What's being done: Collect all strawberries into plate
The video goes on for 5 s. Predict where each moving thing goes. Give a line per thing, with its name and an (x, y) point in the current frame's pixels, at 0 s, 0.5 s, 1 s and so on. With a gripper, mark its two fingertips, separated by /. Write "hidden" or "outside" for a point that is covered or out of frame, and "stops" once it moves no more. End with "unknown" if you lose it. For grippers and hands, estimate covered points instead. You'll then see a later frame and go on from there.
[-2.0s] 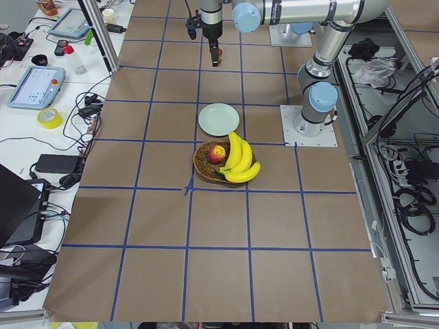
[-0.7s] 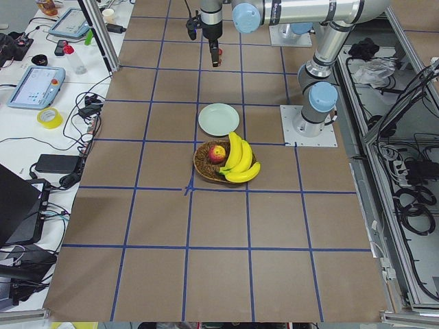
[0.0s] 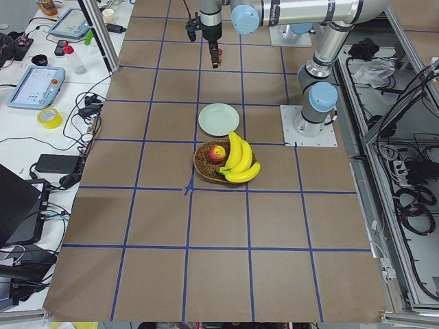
red strawberry: (219, 61) (219, 61) (219, 61) (219, 61) (219, 61) (219, 61) (219, 61) (219, 61) hidden hidden (219, 82)
robot's right gripper: outside outside (198, 8)/(198, 0) (202, 44)/(202, 37) (211, 60)/(212, 51) (215, 68)/(216, 60) (218, 67)/(219, 59) (218, 66)/(219, 62) (213, 65)/(214, 62) (218, 79)/(219, 76) (219, 83)/(220, 80)

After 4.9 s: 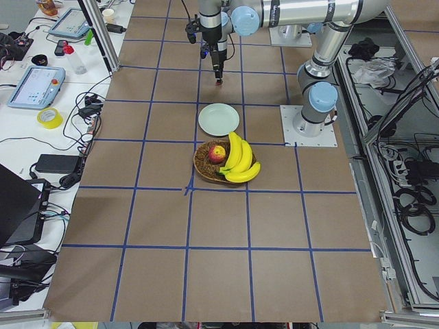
red strawberry: hidden hidden (219, 51) hidden hidden hidden hidden (221, 67) (224, 77) (221, 77) (218, 77)
robot's right gripper: (219, 83)/(220, 80) (206, 65)/(210, 57) (208, 49)/(210, 40) (216, 55)/(218, 45) (220, 58)/(222, 49) (221, 58)/(221, 55) (217, 57)/(217, 54) (221, 70)/(222, 67) (226, 80)/(227, 77) (225, 81)/(226, 74) (213, 58)/(216, 49)

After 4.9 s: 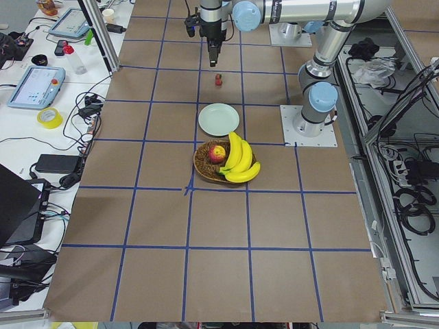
robot's right gripper: (215, 63)/(218, 54) (205, 29)/(206, 20) (211, 26)/(212, 18) (212, 32)/(213, 24) (210, 35)/(211, 27) (211, 35)/(211, 30) (210, 32)/(210, 28) (207, 40)/(208, 36) (211, 62)/(213, 58) (209, 79)/(212, 76) (211, 87)/(214, 84)

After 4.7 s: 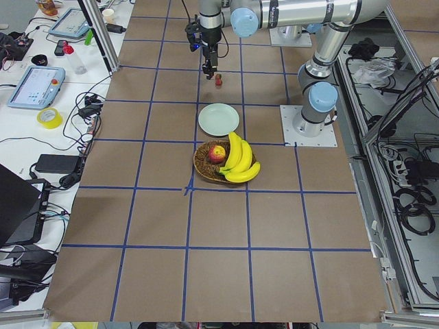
red strawberry: (209, 77) (209, 81) (210, 86) (211, 87) (211, 88) (211, 88) (211, 88) (211, 88) (210, 88) (207, 87) (204, 86)
robot's left gripper: (215, 72)/(213, 59) (215, 73)/(213, 60) (215, 75)/(213, 62) (215, 77)/(213, 65) (212, 80)/(208, 67) (210, 81)/(204, 70) (210, 88)/(203, 77) (211, 93)/(205, 83) (214, 93)/(209, 85) (212, 92)/(210, 87) (206, 89)/(204, 85)
robot's right gripper: (210, 83)/(213, 80) (211, 88)/(215, 85) (210, 85)/(216, 79) (203, 61)/(210, 54) (199, 23)/(204, 15) outside outside outside outside stops

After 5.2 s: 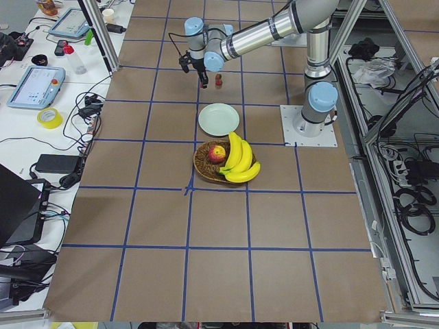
red strawberry: (219, 82) (219, 82) hidden hidden hidden (219, 82) (219, 82) (219, 82) (217, 83) (211, 84) (211, 96)
red strawberry: (204, 86) (209, 101) (212, 113) (216, 122) (225, 119) (230, 118) stops
robot's left gripper: (205, 90)/(204, 86) (212, 107)/(211, 103) (217, 119)/(216, 115) (215, 121)/(214, 115) (206, 106)/(204, 94) (208, 85)/(207, 72) (215, 88)/(214, 74) (218, 91)/(217, 79) (219, 86)/(219, 82) (214, 84)/(214, 80) (208, 100)/(208, 96)

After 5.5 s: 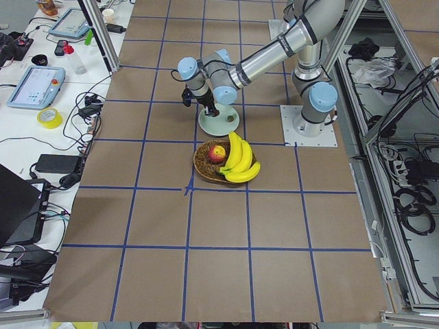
red strawberry: hidden hidden hidden hidden (218, 77) (218, 77) (213, 82) (207, 87) (203, 94) (207, 114) (209, 125)
robot's left gripper: (214, 116)/(214, 111) (215, 118)/(214, 108) (208, 99)/(207, 85) (210, 80)/(210, 66) (217, 82)/(218, 69) (219, 82)/(220, 72) (218, 79)/(219, 74) (208, 80)/(208, 76) (205, 104)/(205, 99) (215, 118)/(214, 113) (215, 123)/(214, 111)

